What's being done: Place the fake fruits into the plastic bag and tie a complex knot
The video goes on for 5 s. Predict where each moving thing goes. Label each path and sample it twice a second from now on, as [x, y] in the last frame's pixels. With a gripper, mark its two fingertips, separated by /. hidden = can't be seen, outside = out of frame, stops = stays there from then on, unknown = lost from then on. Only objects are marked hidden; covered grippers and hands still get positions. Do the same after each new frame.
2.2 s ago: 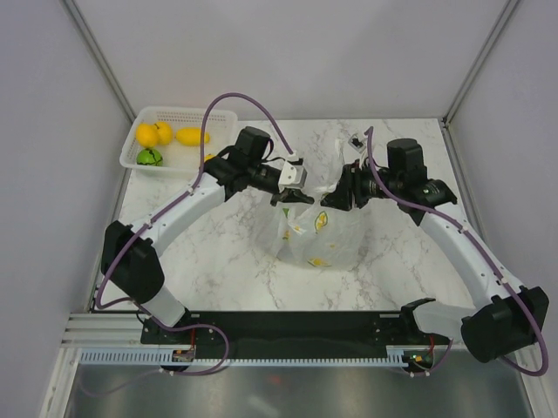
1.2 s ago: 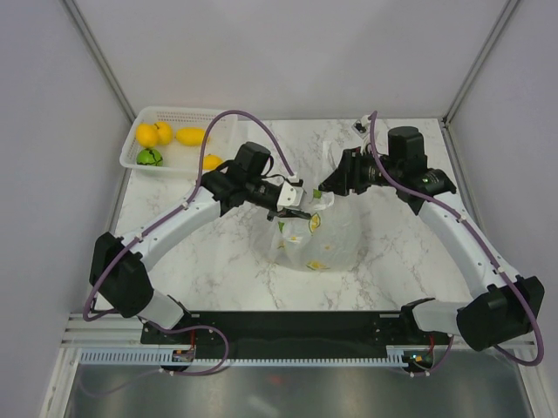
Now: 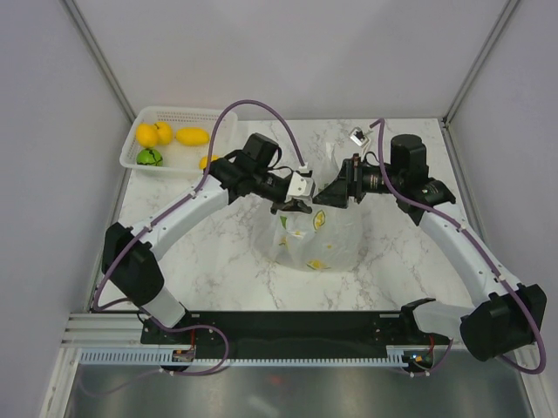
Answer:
translucent plastic bag with lemon print: [315, 228] [315, 227] [316, 227] [327, 225] [341, 224] [344, 220] [339, 213] [334, 206] [333, 203] stops
robot's left gripper: [311, 212]/[311, 212] [313, 209]/[313, 209] [316, 204]/[316, 204] [326, 184]/[326, 187] [341, 175]/[342, 179] [346, 167]/[346, 167] [332, 152]/[332, 152] [319, 144]/[327, 153] [314, 140]/[326, 153] [302, 123]/[326, 138] [330, 115]/[347, 119]
robot's right gripper: [314, 199]/[324, 192] [318, 200]/[322, 197] [325, 196]/[325, 196] [340, 187]/[340, 187] [352, 190]/[352, 190] [359, 183]/[359, 183] [348, 168]/[348, 168] [344, 166]/[344, 166] [342, 168]/[342, 168] stops

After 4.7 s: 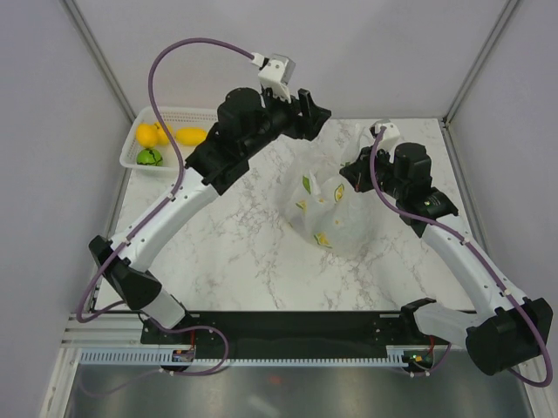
robot's left gripper: [307, 104]/[330, 112] [337, 127]/[352, 129] [355, 130]/[366, 132] [361, 133]/[361, 133] [354, 127]/[369, 130] [349, 129]/[349, 129] [327, 134]/[327, 134] [320, 124]/[347, 130] [332, 122]/[354, 124] [344, 121]/[371, 126] [351, 129]/[365, 132]

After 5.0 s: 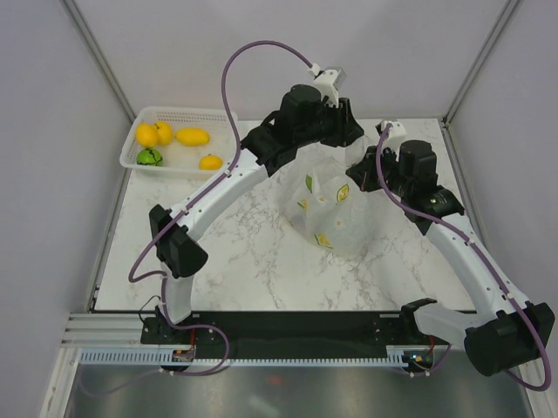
translucent plastic bag with lemon print: [332, 202] [333, 203] [333, 203] [333, 207] [333, 209] [336, 211] [336, 211] [337, 211] [338, 211] [339, 210] [335, 218]
robot's left gripper: [353, 130]/[363, 132] [350, 136]/[350, 136] [335, 149]/[335, 149] [326, 167]/[326, 167] [334, 178]/[334, 178] [346, 177]/[346, 177] [355, 174]/[355, 174] [351, 183]/[351, 183] [361, 177]/[361, 177] [362, 176]/[362, 176] [364, 185]/[364, 185]

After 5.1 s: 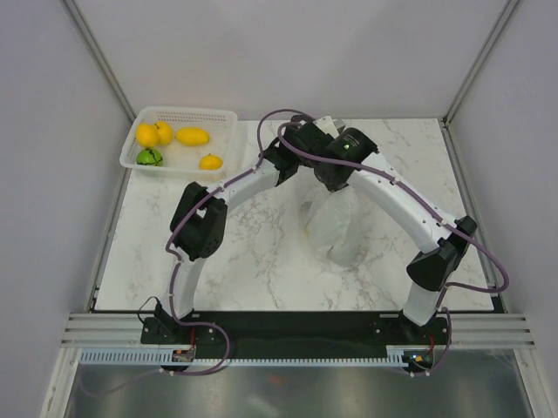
translucent plastic bag with lemon print: [335, 219] [356, 226] [360, 237] [360, 239] [361, 236] [364, 230] [326, 183] [318, 211] [318, 211] [321, 210] [338, 214]
robot's left gripper: [366, 183]/[366, 183] [383, 171]/[383, 171] [381, 209]/[381, 209] [374, 213]/[374, 213] [389, 204]/[389, 204] [395, 190]/[395, 190] [345, 127]/[345, 127] [346, 180]/[346, 180] [342, 186]/[342, 186] [350, 180]/[350, 180] [381, 167]/[381, 167]
robot's right gripper: [346, 180]/[346, 180] [355, 171]/[355, 171] [359, 203]/[359, 203] [355, 206]/[355, 206] [360, 203]/[360, 203] [366, 189]/[366, 189] [319, 129]/[319, 129] [335, 176]/[335, 176] [334, 179]/[334, 179] [337, 177]/[337, 177] [360, 172]/[360, 172]

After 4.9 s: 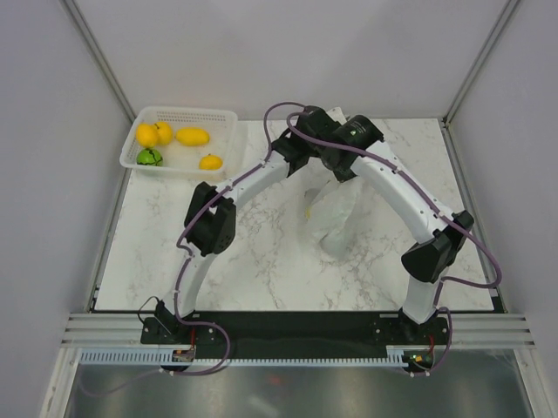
translucent plastic bag with lemon print: [333, 212] [370, 222] [368, 223] [367, 223] [368, 221] stops
robot's left gripper: [377, 170]/[377, 170] [390, 180]/[390, 180] [395, 191]/[395, 191] stops
robot's right gripper: [357, 173]/[357, 173] [370, 178]/[370, 178] [365, 184]/[368, 183] [355, 184]/[364, 181] [339, 178]/[367, 172] [351, 155]/[373, 154] [401, 180]/[408, 182] [409, 207]/[409, 207] [402, 200]/[403, 200] [396, 185]/[400, 187] [389, 187]/[398, 192]

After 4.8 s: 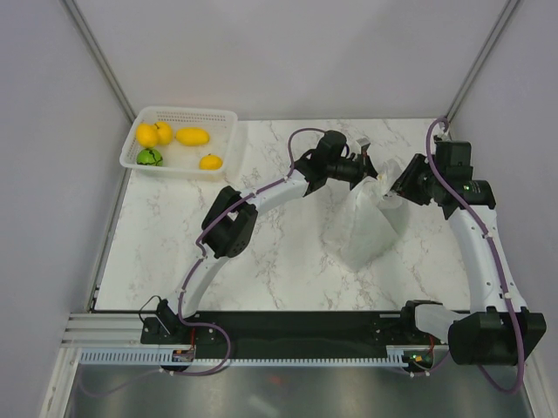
robot's left gripper: [392, 194]/[392, 194] [392, 194]/[392, 194] [392, 194]/[392, 194] [390, 192]/[390, 192] [376, 197]/[382, 189] [362, 188]/[371, 176] [348, 189]/[357, 180] [349, 194]/[359, 185] [365, 194]/[375, 186] [376, 193]/[386, 186] [376, 191]/[388, 186]

